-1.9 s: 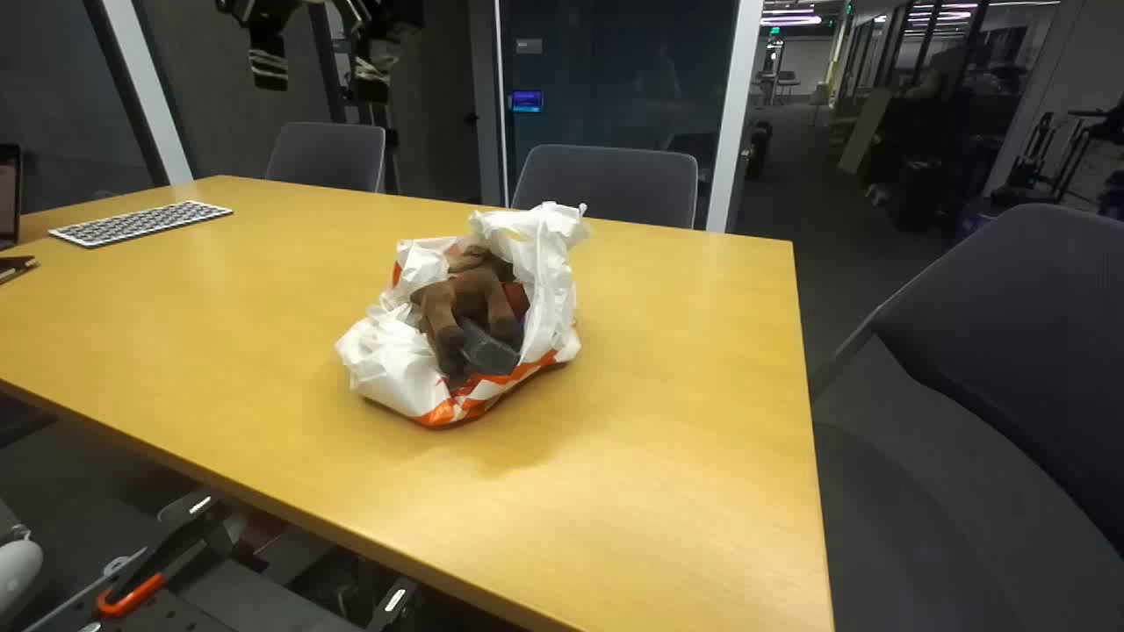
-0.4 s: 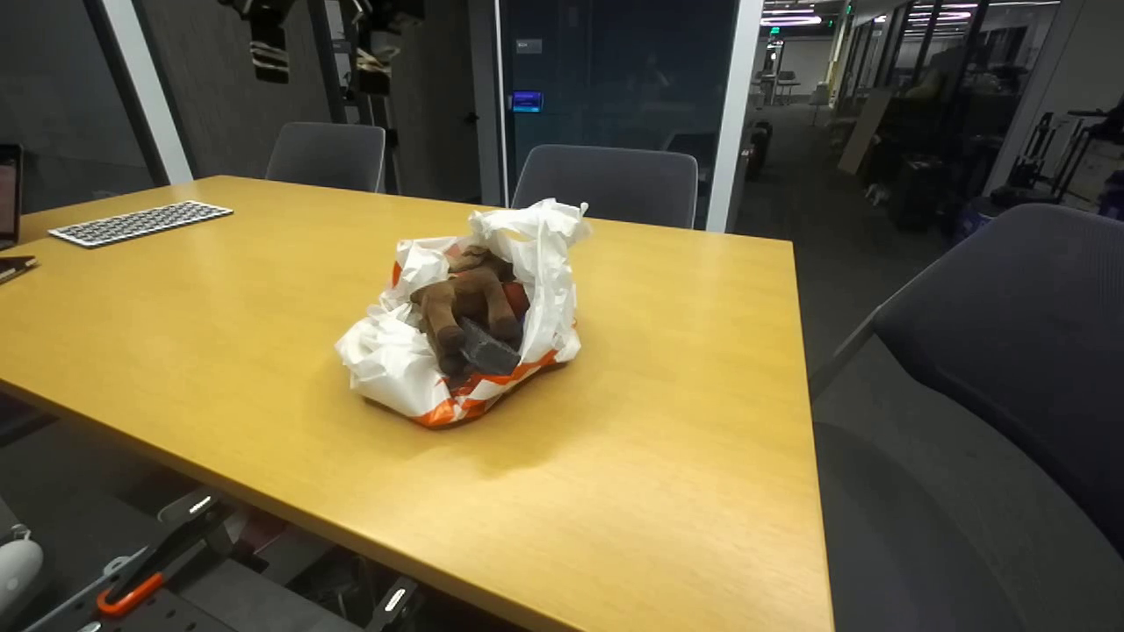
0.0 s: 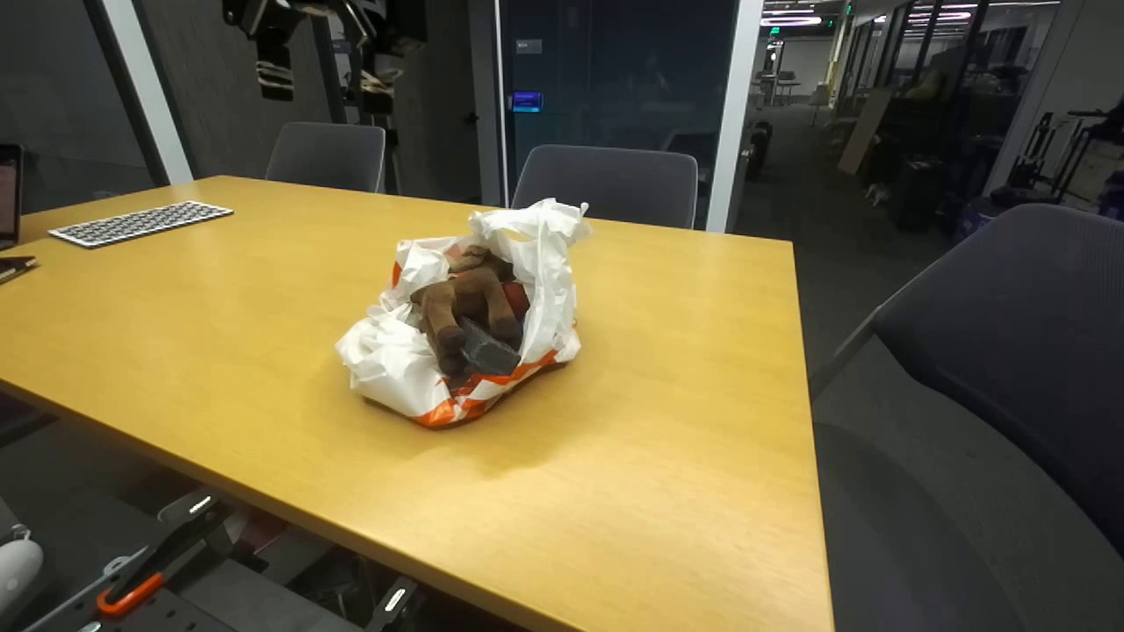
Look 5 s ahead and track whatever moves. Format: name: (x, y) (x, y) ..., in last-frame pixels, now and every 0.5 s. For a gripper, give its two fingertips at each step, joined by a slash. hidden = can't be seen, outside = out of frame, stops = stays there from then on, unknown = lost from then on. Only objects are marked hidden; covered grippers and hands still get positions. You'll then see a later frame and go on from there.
brown plush moose: (467, 307) (467, 307) (467, 307) (467, 307) (470, 313) (474, 310) (444, 273) (318, 193) (211, 205) (244, 232) (252, 315)
dark grey rectangular eraser: (485, 348) (485, 348) (485, 348) (485, 348) (488, 351) (488, 345) (451, 367) (434, 439) stops
gripper: (379, 113)/(285, 102) (427, 186)/(343, 170) (431, 280)/(357, 261) (470, 293)/(401, 290) (478, 325)/(434, 325) (460, 323)/(450, 323) (424, 266)/(417, 265) (285, 170)/(274, 167) (171, 177)/(159, 173) (222, 224)/(213, 223) (245, 257)/(203, 250)

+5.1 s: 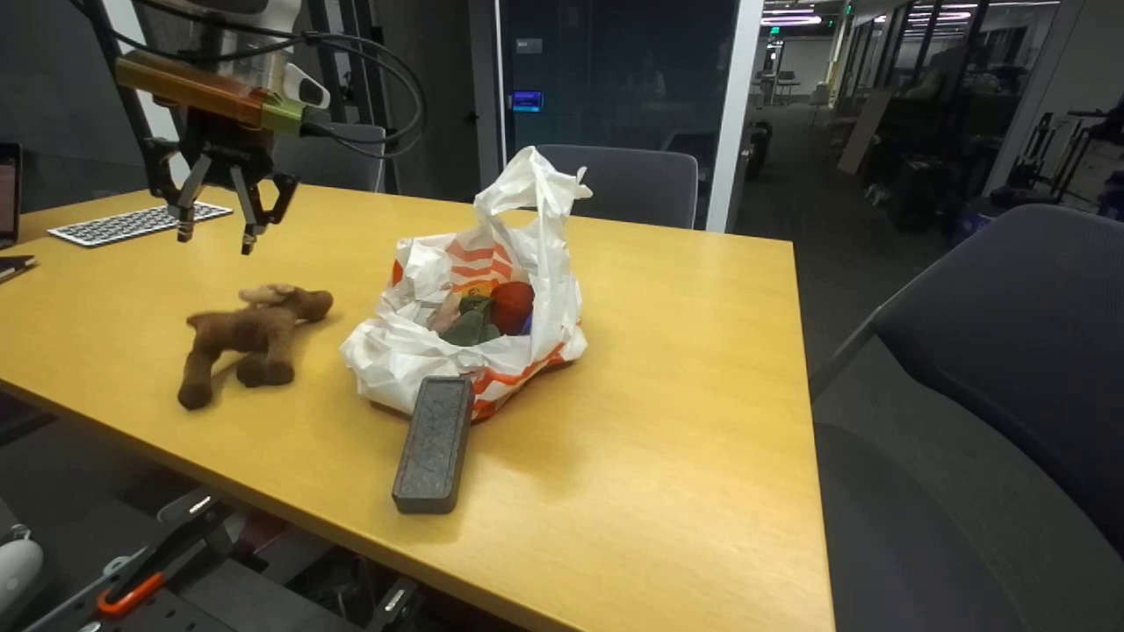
dark grey rectangular eraser: (434, 444) (434, 444) (434, 444) (434, 444) (434, 444) (434, 444) (434, 444) (434, 445) (435, 452) (435, 459) (394, 420)
gripper: (247, 253)/(191, 242) (291, 226)/(203, 203) (421, 264)/(333, 243) (443, 341)/(350, 325) (493, 320)/(407, 309) (515, 366)/(430, 352) (513, 371)/(429, 357) (515, 411)/(430, 394) (477, 434)/(392, 414) (467, 456)/(414, 444) (483, 476)/(425, 468)

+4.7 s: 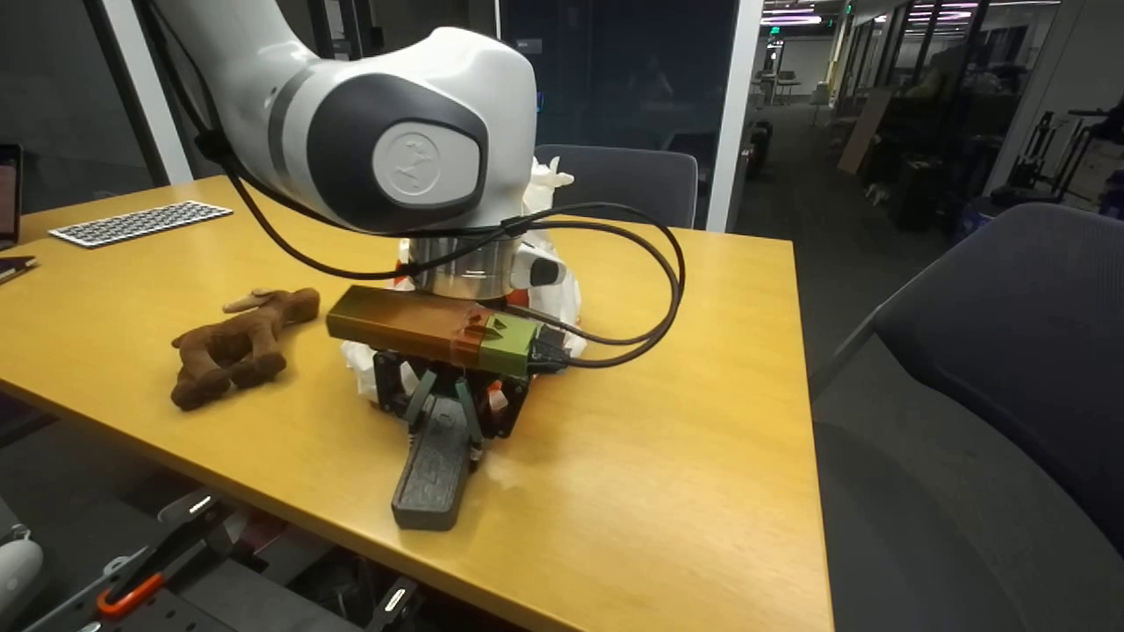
dark grey rectangular eraser: (436, 462) (357, 384) (279, 305) (144, 298) (163, 294) (193, 294) (214, 298) (236, 302) stops
gripper: (472, 466)/(419, 455) (487, 420)/(429, 419) (337, 305)/(277, 309) (172, 294)/(105, 301) (182, 295)/(129, 314) (253, 246)/(213, 270) (267, 274)/(198, 308) (329, 239)/(263, 274) (352, 224)/(284, 258) (404, 220)/(336, 250) (461, 265)/(388, 272)

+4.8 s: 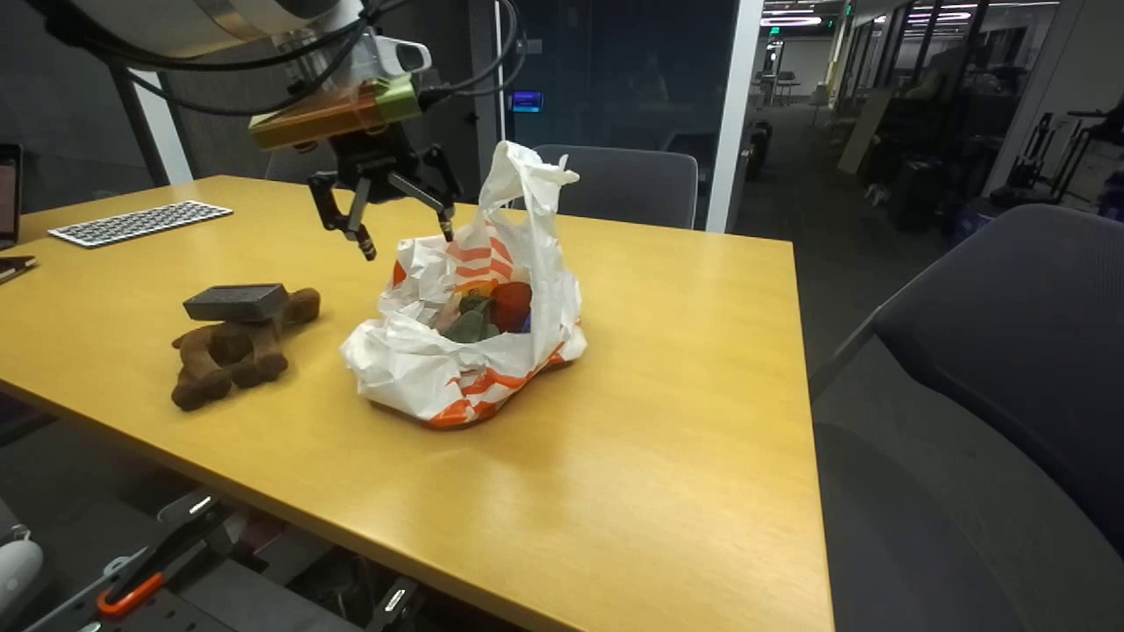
white and orange plastic bag: (472, 311) (476, 313) (480, 315) (484, 316) (491, 316) (497, 315) (494, 311) (491, 308) (477, 303) (444, 298) (428, 298)
flat blue object: (523, 327) (530, 323) (536, 319) (542, 315) (548, 312) (552, 309) (546, 310) (541, 312) (537, 312) hidden hidden
gripper: (449, 240)/(377, 258) (497, 264)/(428, 272) (543, 285)/(477, 293) (553, 303)/(490, 305) (573, 303)/(511, 307) (587, 314)/(525, 322) (569, 314)/(528, 318) (554, 310)/(542, 311) (533, 303)/(525, 305) (456, 266)/(446, 265) (448, 268)/(406, 252)

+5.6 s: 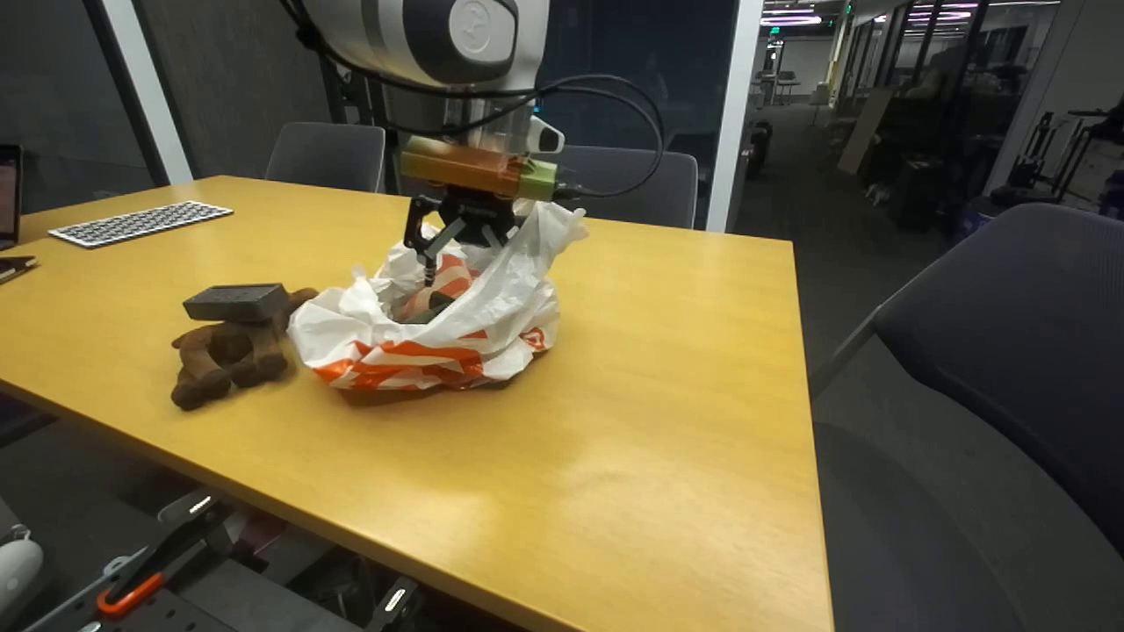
flat blue object: hidden hidden (450, 328) (447, 328) (440, 328) (442, 325) (423, 289) (355, 231) (295, 225) (307, 259) (324, 289)
gripper: (505, 299)/(434, 287) (500, 322)/(429, 317) (474, 322)/(403, 315) (472, 329)/(408, 322) (460, 333)/(432, 329) (457, 328)/(445, 327) (430, 290)/(423, 289) (361, 216)/(353, 214) (278, 214)/(271, 214) (325, 242)/(306, 247) (382, 217)/(327, 233)

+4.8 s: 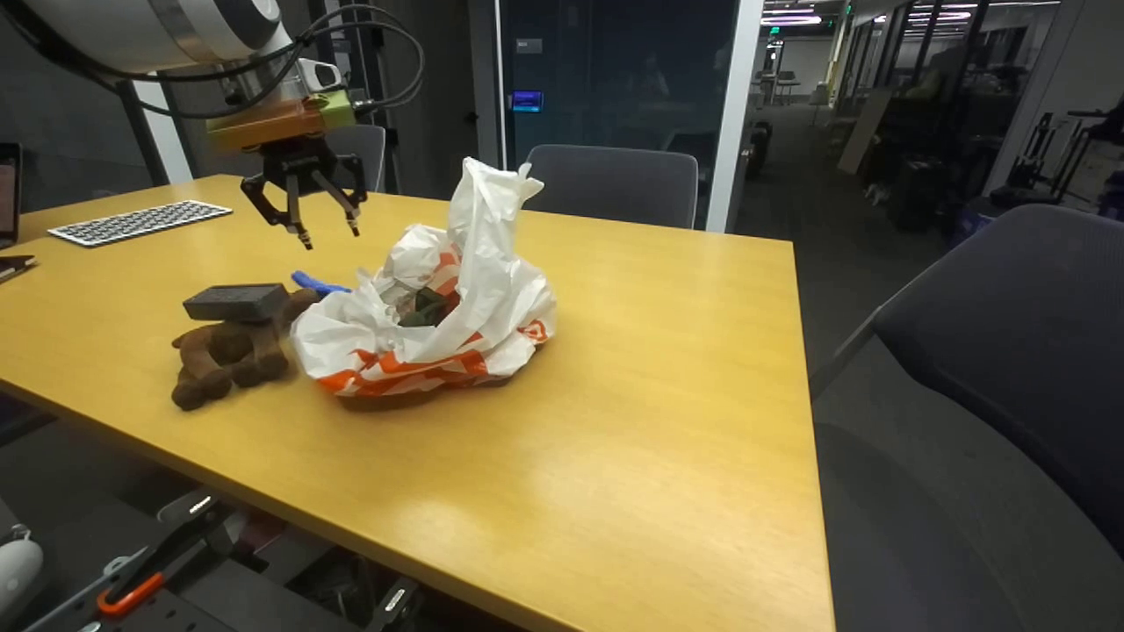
white and orange plastic bag: (432, 304) (432, 304) (433, 304) (437, 305) (440, 304) (437, 305) (432, 306) (435, 305) (439, 296) (415, 282) (392, 287)
red plush toy with green leaves: (436, 309) (436, 309) (436, 309) (441, 309) (440, 310) (436, 313) (434, 316) (439, 315) (444, 290) hidden (376, 225)
gripper: (355, 235)/(314, 247) (437, 209)/(369, 231) (468, 281)/(394, 292) (490, 287)/(423, 288) (477, 287)/(414, 282) (478, 308)/(415, 309) (472, 307)/(427, 311) (462, 311)/(449, 313) (465, 293)/(453, 295) (435, 241)/(421, 243) (402, 221)/(388, 218)

